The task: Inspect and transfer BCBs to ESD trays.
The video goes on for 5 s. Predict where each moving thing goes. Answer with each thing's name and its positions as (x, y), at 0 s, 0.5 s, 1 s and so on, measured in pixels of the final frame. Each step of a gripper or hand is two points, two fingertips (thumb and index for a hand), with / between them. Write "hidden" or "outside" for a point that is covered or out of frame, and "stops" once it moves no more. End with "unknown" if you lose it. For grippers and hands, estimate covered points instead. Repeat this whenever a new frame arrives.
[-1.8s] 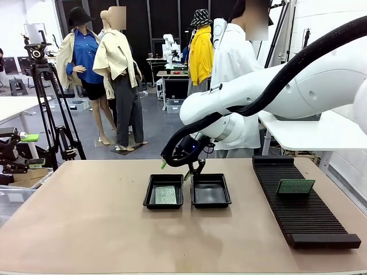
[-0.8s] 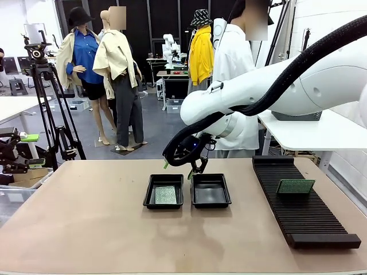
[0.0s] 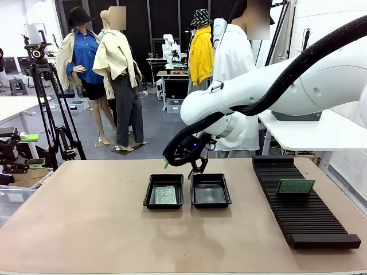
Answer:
hand on the left: outside outside outside outside (291, 77)/(294, 78) (291, 78)/(295, 79) (291, 78)/(295, 79) (291, 78)/(295, 79) (288, 79)/(291, 80) (285, 79)/(286, 82) outside
hand on the right: outside outside outside outside (303, 77)/(306, 78) (302, 78)/(307, 80) (301, 78)/(307, 80) (301, 78)/(307, 80) (300, 80)/(305, 82) (299, 82)/(303, 84) (297, 84)/(300, 86)
robot's left gripper: (39, 140)/(44, 161) (39, 140)/(44, 161) (39, 140)/(44, 161) (47, 136)/(51, 158) (83, 132)/(81, 154) (112, 135)/(103, 154) (135, 145)/(119, 159) (145, 164)/(125, 171) (149, 171)/(127, 175) (153, 177)/(131, 179) (156, 187)/(135, 188)
robot's right gripper: (188, 178)/(167, 167) (203, 166)/(181, 159) (224, 158)/(201, 152) (251, 149)/(229, 141) (276, 148)/(256, 135) (293, 148)/(278, 132) (301, 153)/(291, 134) (305, 156)/(298, 136) (307, 158)/(302, 137) stops

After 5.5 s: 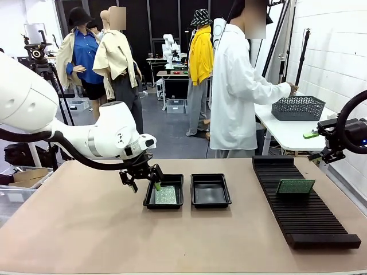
black ESD tray: (164, 191) (164, 191) (164, 192) (163, 192) (162, 192) (153, 193) (134, 196) (109, 198) (91, 198) (70, 197) (55, 196)
green circuit board: (166, 195) (166, 195) (165, 196) (165, 197) (163, 196) (153, 197) (132, 200) (112, 202) (95, 202) (76, 202) (61, 200)
hand on the right: (295, 86)/(298, 88) (290, 86)/(293, 88) (270, 106)/(270, 108) (244, 138)/(239, 139) (232, 143)/(226, 144) (231, 146)/(225, 147) (239, 145)/(233, 146) (246, 138)/(240, 140) (279, 96)/(280, 100) (300, 101)/(302, 105) (298, 105)/(301, 109)
robot's left gripper: (158, 190)/(137, 191) (155, 192)/(142, 193) (150, 193)/(146, 194) (148, 194)/(148, 194) (148, 194)/(148, 194) (137, 197)/(137, 197) (118, 196)/(117, 196) (91, 198)/(90, 198) (72, 198)/(72, 198) (53, 199)/(52, 199) (34, 197)/(34, 197)

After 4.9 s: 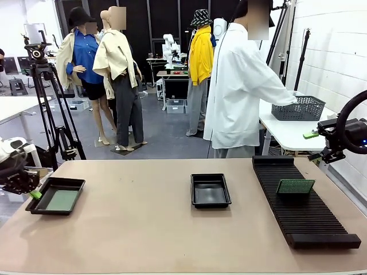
hand on the right: (298, 105)/(300, 109) (302, 105)/(304, 108) (305, 90)/(305, 93) (304, 77)/(307, 79) (306, 78)/(310, 81) (305, 77)/(308, 80) (304, 78)/(307, 80) (304, 78)/(307, 81) (304, 79)/(308, 81) (309, 77)/(313, 79) (307, 78)/(311, 81)
robot's left gripper: (37, 197)/(36, 197) (33, 196)/(32, 197) (35, 191)/(28, 194) (36, 178)/(19, 184) (38, 176)/(16, 184) (38, 176)/(16, 184) (38, 176)/(16, 184) (39, 175)/(18, 183) (29, 159)/(24, 173) (10, 152)/(17, 169) (20, 140)/(26, 159)

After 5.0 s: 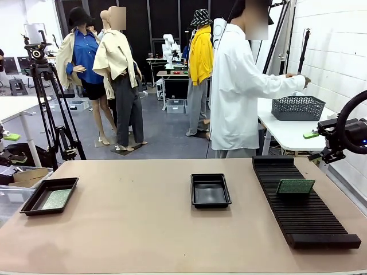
hand on the left: (296, 76)/(299, 77) (300, 76)/(301, 77) (297, 76)/(299, 73) (299, 77)/(301, 76) (298, 77)/(300, 77) (298, 76)/(302, 73) (296, 76)/(299, 73) outside (283, 78)/(284, 82) outside outside
hand on the right: (307, 78)/(311, 81) (307, 82)/(311, 85) (306, 80)/(311, 81) (310, 78)/(315, 81) (309, 79)/(313, 81) (304, 81)/(309, 84) outside (307, 68)/(311, 69) outside outside (294, 84)/(298, 86)
robot's right gripper: (308, 158)/(304, 138) (308, 158)/(304, 138) (308, 158)/(304, 138) (308, 158)/(304, 137) (311, 153)/(302, 141) (306, 150)/(301, 151) (301, 151)/(303, 161) (297, 157)/(304, 169) (295, 163)/(307, 174) (294, 167)/(304, 179) (290, 175)/(299, 188)

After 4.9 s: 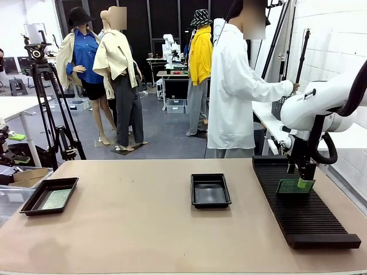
green circuit board: (296, 187) (296, 187) (296, 187) (296, 186) (295, 185) (295, 184) (298, 181) (302, 178) (303, 174) (293, 170) (266, 156)
hand on the right: (296, 84)/(299, 86) (288, 85)/(291, 87) (250, 139)/(245, 140) (244, 141)/(238, 142) (237, 142)/(231, 143) (231, 144)/(224, 144) (234, 146)/(227, 146) (238, 147)/(231, 147) (241, 148)/(234, 148) (242, 146)/(235, 147) (243, 146)/(237, 147)
robot's right gripper: (291, 174)/(300, 187) (287, 176)/(296, 190) (288, 174)/(295, 187) (289, 179)/(294, 188) (292, 184)/(293, 185) (293, 185)/(293, 185) (294, 185)/(294, 185) (298, 180)/(298, 180) (303, 174)/(303, 174) (289, 167)/(289, 167) (262, 153)/(262, 153)

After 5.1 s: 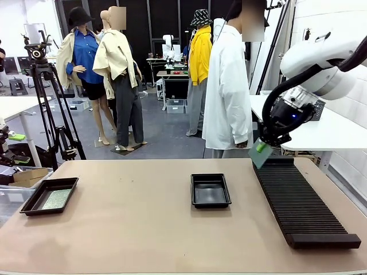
green circuit board: (260, 154) (246, 155) (232, 156) (223, 163) (216, 172) (208, 180) (206, 182) (206, 182) (206, 182) (207, 186) (209, 189)
robot's right gripper: (258, 150)/(257, 150) (244, 150)/(244, 149) (231, 154)/(230, 154) (218, 166)/(218, 165) (210, 173)/(209, 173) (207, 178)/(207, 178) (206, 180)/(205, 179) (206, 180)/(206, 180) (206, 180)/(206, 180) (209, 181)/(207, 179) (218, 180)/(206, 173)

